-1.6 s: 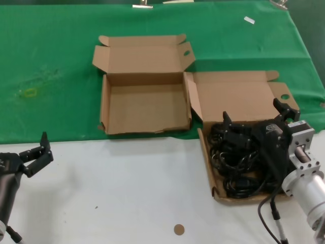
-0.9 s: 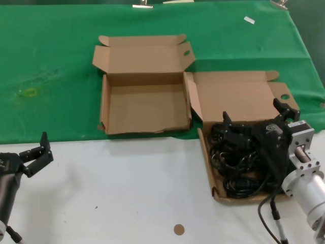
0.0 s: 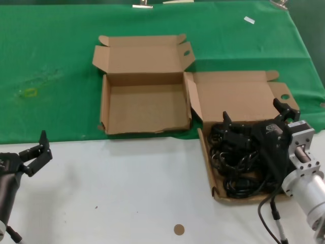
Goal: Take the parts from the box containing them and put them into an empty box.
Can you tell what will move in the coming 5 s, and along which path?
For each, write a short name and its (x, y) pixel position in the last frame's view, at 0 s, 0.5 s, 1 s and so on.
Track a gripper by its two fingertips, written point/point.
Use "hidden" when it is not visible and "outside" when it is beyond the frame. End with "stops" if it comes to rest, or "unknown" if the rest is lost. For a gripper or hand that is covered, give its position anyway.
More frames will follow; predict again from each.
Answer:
bundled black power cord: (244, 156) (244, 156) (244, 156) (244, 156) (244, 156) (244, 156) (244, 156) (244, 156) (245, 155) (244, 152) (235, 138)
robot's left gripper: outside/(45, 132) outside/(40, 129) (7, 128)/(31, 127) (14, 127)/(25, 126) (18, 126)/(21, 126) stops
robot's right gripper: (227, 115)/(275, 102) (227, 115)/(275, 103) (220, 121)/(267, 106) (222, 131)/(266, 107) (237, 155)/(269, 117) (260, 177)/(275, 128) (265, 174)/(272, 127) (260, 171)/(264, 136) (259, 163)/(260, 147) (258, 162)/(258, 153) (246, 146)/(246, 138)

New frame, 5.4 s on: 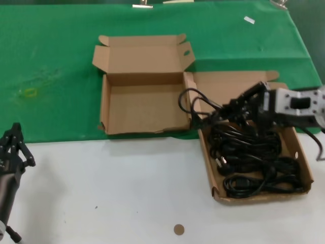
bundled black power cord: (219, 110) (185, 89) (158, 83) (152, 90) (147, 98) stops
robot's left gripper: (18, 126)/(21, 126) (18, 126)/(21, 126) (18, 126)/(21, 126) (18, 126)/(21, 126) (18, 126)/(21, 126) (16, 126)/(23, 126) (8, 128)/(30, 127) outside/(38, 129) outside/(45, 132) stops
robot's right gripper: (227, 115)/(228, 107) (191, 94)/(191, 86) (162, 87)/(162, 80) (156, 85)/(156, 78) (152, 86)/(152, 73) (151, 93)/(151, 68) (142, 105)/(153, 66) (146, 108)/(171, 69) (165, 109)/(201, 77) (197, 111)/(241, 90) (227, 115)/(275, 103)

